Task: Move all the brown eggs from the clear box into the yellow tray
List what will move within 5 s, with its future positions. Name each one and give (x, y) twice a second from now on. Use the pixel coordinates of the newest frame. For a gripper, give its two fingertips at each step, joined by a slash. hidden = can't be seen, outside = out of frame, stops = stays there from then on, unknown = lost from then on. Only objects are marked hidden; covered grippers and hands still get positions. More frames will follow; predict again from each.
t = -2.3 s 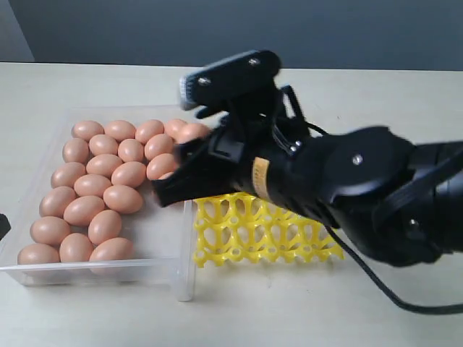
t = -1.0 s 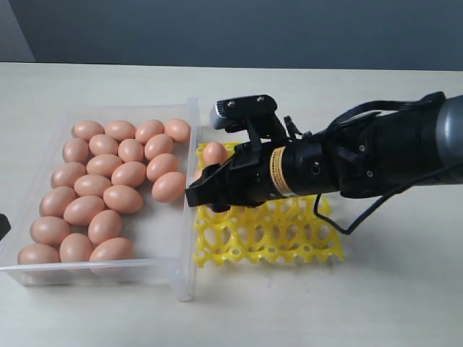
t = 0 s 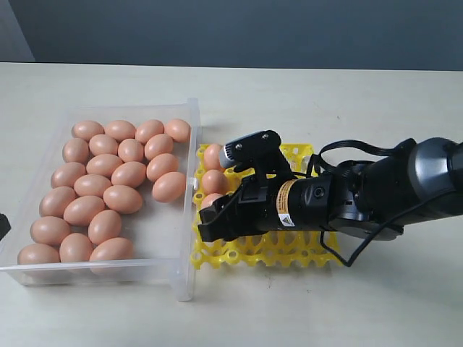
brown egg: (123, 199) (123, 199) (123, 199) (123, 199) (123, 199) (122, 201) (119, 197) (100, 154) (130, 69) (223, 61) hidden
brown egg: (112, 254) (112, 254) (112, 254) (112, 254) (112, 254) (115, 255) (117, 255) (116, 245) stops
robot's right gripper: (203, 216)/(229, 204) (201, 210)/(229, 197) (218, 193)/(254, 177) (164, 161)/(190, 133) (111, 205)/(129, 177) (104, 214)/(122, 187) (103, 213)/(120, 187) (74, 158)/(96, 131) (101, 61)/(132, 36) (190, 39)/(234, 25) (200, 231)/(231, 209)

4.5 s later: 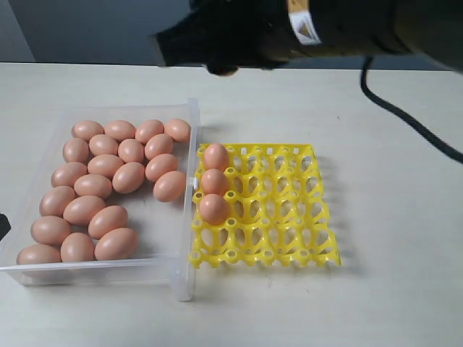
brown egg: (223, 61) hidden hidden (263, 174) (183, 174) (151, 183) (133, 194) (114, 205) hidden hidden hidden
robot's left gripper: (5, 222)/(6, 222) (4, 221)/(4, 221) (5, 222)/(6, 222) (5, 222)/(6, 222) (5, 227)/(5, 227) outside outside outside outside outside outside
robot's right gripper: (190, 39)/(234, 25) (200, 231)/(231, 209) (234, 152)/(267, 149) (259, 179)/(289, 168) (157, 167)/(186, 160) (191, 217)/(214, 199) (260, 61)/(295, 60) (157, 198)/(183, 187) outside (367, 7)/outside (254, 58)/(294, 45)

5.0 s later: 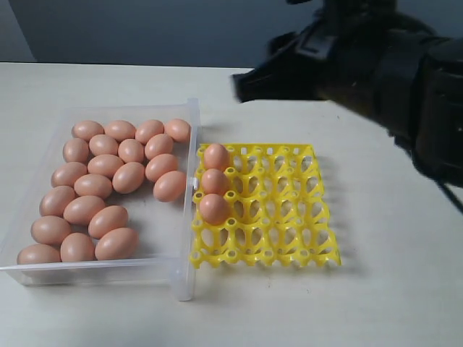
brown egg: hidden hidden hidden (119, 144) (168, 119) (187, 146) (198, 187) (208, 228) (209, 237) stops
robot's right gripper: (254, 58)/(294, 45) (62, 154)/(110, 156) (64, 164)/(111, 152) (109, 127)/(150, 116) (146, 152)/(181, 132) (213, 141)/(247, 132) (196, 245)/(224, 231) (197, 240)/(224, 232) (202, 236)/(228, 228) (196, 229)/(222, 221) (197, 226)/(226, 219)

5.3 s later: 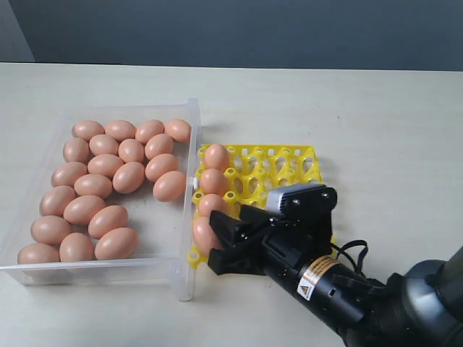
brown egg: (108, 222) (108, 222) (108, 222) (108, 222) hidden hidden (135, 194) hidden hidden hidden hidden
brown egg: (116, 245) (116, 245) (116, 245) (116, 245) (127, 236) (142, 234) (145, 229) (121, 243) (117, 246) hidden hidden
robot's right gripper: (211, 217)/(242, 210) (188, 222)/(219, 198) (113, 172)/(138, 139) (111, 210)/(120, 176) (95, 252)/(96, 226) (108, 225)/(111, 202) (118, 202)/(126, 179) (132, 228)/(144, 207) (94, 239)/(118, 204) (111, 244)/(135, 207) (107, 246)/(130, 210)

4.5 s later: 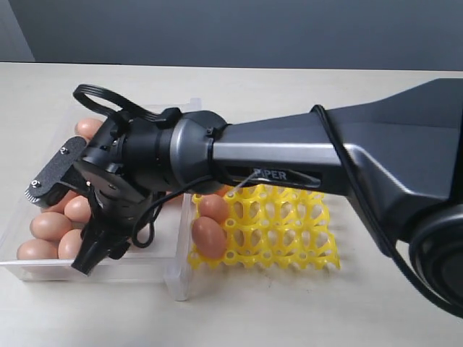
robot's right gripper: (111, 244)/(135, 207) (107, 246)/(130, 210) (108, 243)/(127, 213) (104, 204)/(124, 171) (211, 157)/(216, 120) (287, 211)/(291, 172) (297, 254)/(285, 213) (300, 251)/(285, 214) (293, 253)/(278, 215) (201, 160)/(216, 127) (245, 121)/(278, 110)

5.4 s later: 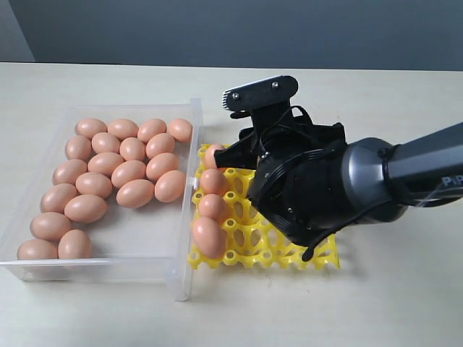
brown egg: (213, 208) (213, 208) (213, 208) (214, 206) (217, 202) (218, 200) (218, 200) (215, 201) stops
brown egg: (209, 236) (209, 236) (209, 236) (209, 234) (209, 229) (209, 227) (209, 227) (208, 228) (208, 231) stops
brown egg: hidden hidden hidden hidden hidden hidden (263, 158) (257, 158) (248, 159) stops
robot's right gripper: (257, 132)/(289, 124) (243, 144)/(273, 136) (233, 151)/(262, 142) (232, 151)/(263, 141) (266, 132)/(299, 122) (286, 114)/(323, 103) (356, 157)/(358, 156) (305, 186)/(306, 185) (302, 196)/(303, 195) (289, 157)/(290, 157) (158, 116)/(160, 116)

